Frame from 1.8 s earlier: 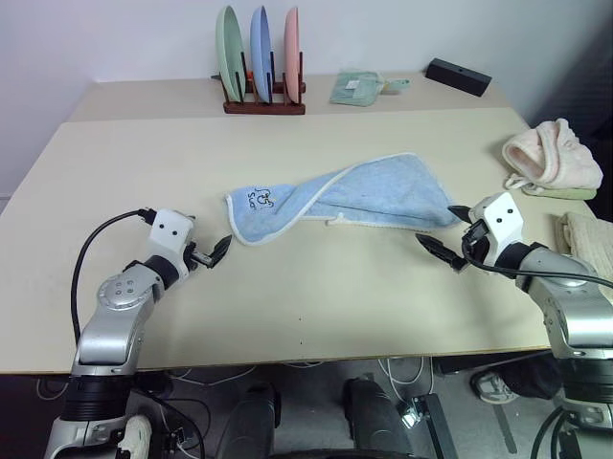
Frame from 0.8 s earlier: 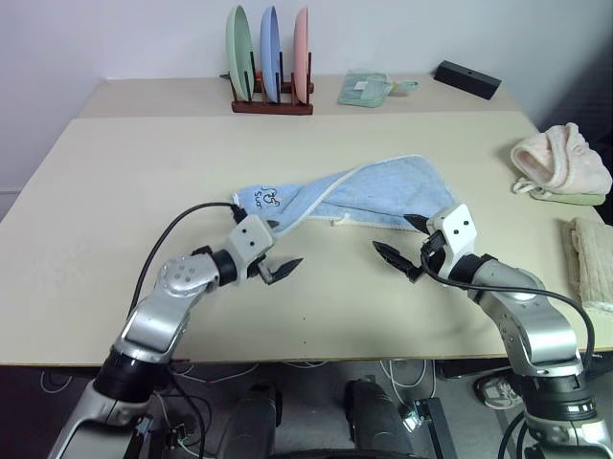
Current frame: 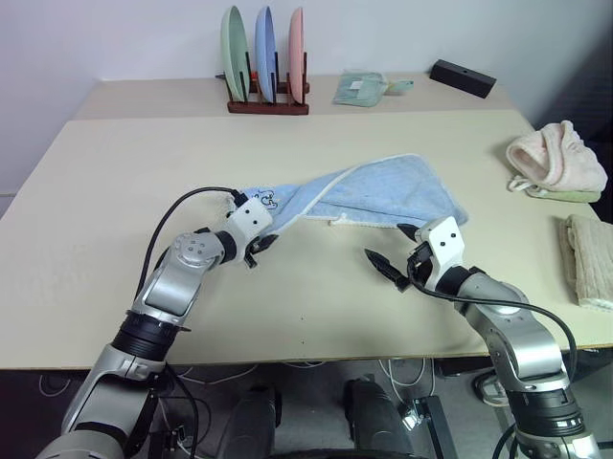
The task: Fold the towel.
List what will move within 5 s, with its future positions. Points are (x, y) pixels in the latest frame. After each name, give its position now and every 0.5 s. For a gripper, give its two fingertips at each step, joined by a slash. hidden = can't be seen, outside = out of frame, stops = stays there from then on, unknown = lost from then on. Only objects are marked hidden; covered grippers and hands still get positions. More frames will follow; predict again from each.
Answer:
light blue towel: (356, 198) (338, 202) (317, 209) (310, 212) (322, 226) (333, 236) (336, 238) (346, 220) (333, 141) (308, 208) (310, 229)
left gripper: (279, 235)/(262, 219) (233, 230)/(227, 225) (207, 235)/(202, 232) (210, 238)/(206, 235) (221, 238)/(217, 236) (232, 239)/(227, 236) (237, 241)/(233, 238) (242, 200)/(238, 197) (217, 127)/(212, 124) (216, 233)/(213, 229) (225, 272)/(214, 259)
right gripper: (364, 250)/(397, 225) (386, 233)/(420, 205) (384, 214)/(416, 199) (391, 226)/(406, 219) (396, 243)/(412, 225) (393, 230)/(417, 211) (390, 214)/(405, 205) (416, 184)/(421, 179) (434, 121)/(438, 115) (407, 235)/(410, 229) (416, 261)/(419, 252)

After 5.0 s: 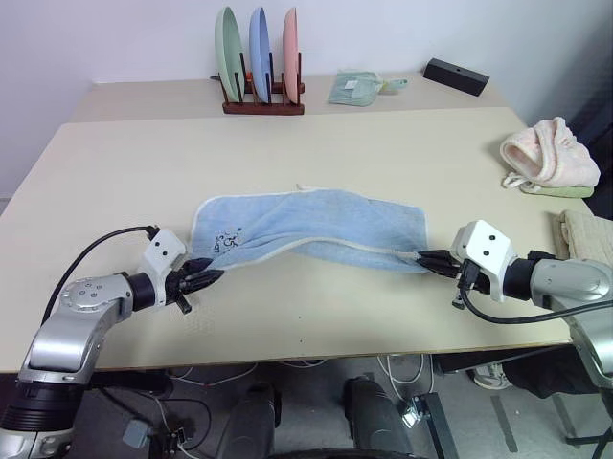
light blue towel: (310, 229) (313, 231) (315, 232) (316, 234) (312, 235) (309, 236) (309, 238) (315, 231) (320, 154) (315, 187) (312, 243)
left gripper: (225, 272)/(214, 259) (253, 272)/(238, 252) (282, 272)/(263, 246) (249, 263)/(239, 233) (206, 265)/(193, 233) (193, 271)/(182, 248) (191, 273)/(187, 268) (196, 251)/(192, 247) (176, 159)/(172, 155) (178, 217)/(171, 211) (192, 272)/(182, 264)
right gripper: (416, 261)/(419, 252) (412, 267)/(417, 251) (408, 273)/(415, 251) (402, 274)/(408, 250) (398, 272)/(405, 248) (406, 279)/(411, 254) (417, 291)/(421, 267) (424, 252)/(427, 241) (454, 141)/(456, 136) (454, 205)/(457, 199) (449, 261)/(452, 254)

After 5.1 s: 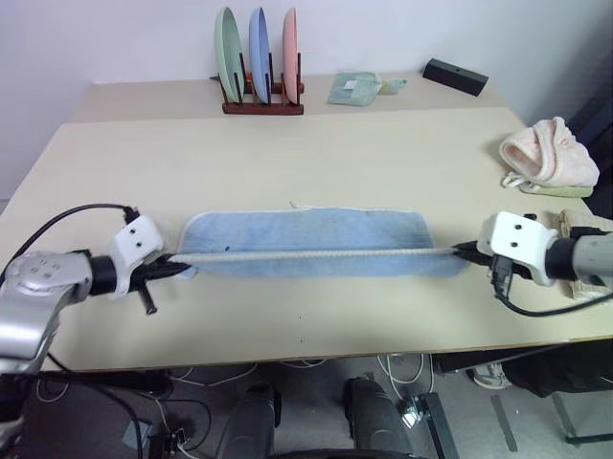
light blue towel: (312, 244) (315, 232) (314, 229) (310, 228) (309, 228) (311, 228) (314, 228) (322, 229) (339, 230) (356, 230) (341, 231)
left gripper: (193, 266)/(183, 258) (216, 223)/(208, 217) (221, 217)/(201, 197) (205, 207)/(180, 195) (197, 204)/(172, 194) (232, 220)/(209, 202) (292, 253)/(274, 222) (321, 267)/(304, 232) (323, 266)/(305, 231) (325, 264)/(306, 230) (320, 266)/(301, 233)
right gripper: (451, 252)/(453, 247) (436, 217)/(438, 212) (428, 215)/(441, 182) (434, 220)/(452, 184) (433, 225)/(451, 189) (418, 234)/(433, 208) (399, 245)/(408, 236) (412, 237)/(417, 233) (438, 229)/(441, 222) (465, 221)/(465, 211) (417, 212)/(419, 206)

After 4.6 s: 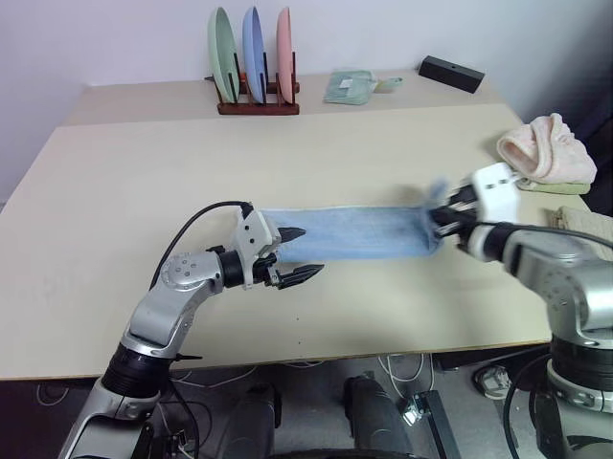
light blue towel: (345, 231) (340, 231) (334, 231) (332, 231) (331, 231) (333, 231) (331, 231) (327, 227) (330, 222) (332, 226) (331, 228)
left gripper: (325, 266)/(306, 231) (319, 266)/(300, 234) (313, 267)/(293, 236) (309, 268)/(288, 239) (299, 269)/(275, 247) (280, 250)/(258, 247) (268, 231)/(261, 228) (277, 233)/(272, 227) (341, 224)/(338, 221) (364, 242)/(354, 229) (310, 204)/(304, 198)
right gripper: (430, 218)/(430, 210) (414, 211)/(416, 205) (398, 204)/(402, 199) (385, 214)/(389, 208) (369, 228)/(378, 213) (354, 229)/(378, 189) (345, 242)/(366, 200) (347, 253)/(368, 212) (352, 257)/(373, 218) (370, 263)/(393, 226) (400, 226)/(408, 215)

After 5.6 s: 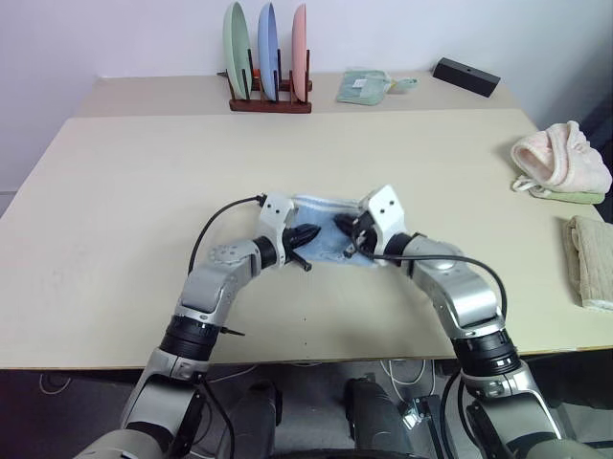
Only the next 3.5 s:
light blue towel: (330, 229) (326, 233) (324, 232) (323, 227) (383, 211) (504, 218) stops
left gripper: (321, 229)/(317, 226) (301, 236)/(297, 233) (281, 245)/(277, 241) (276, 247)/(273, 243) (289, 239)/(285, 236) (318, 229)/(314, 225) (294, 216)/(290, 212) (269, 203)/(265, 200)
right gripper: (333, 220)/(337, 215) (333, 236)/(337, 234) (331, 238)/(337, 238) (330, 228)/(335, 227) (400, 210)/(406, 209) (513, 234)/(520, 231) (479, 215)/(505, 207) (444, 196)/(490, 182)

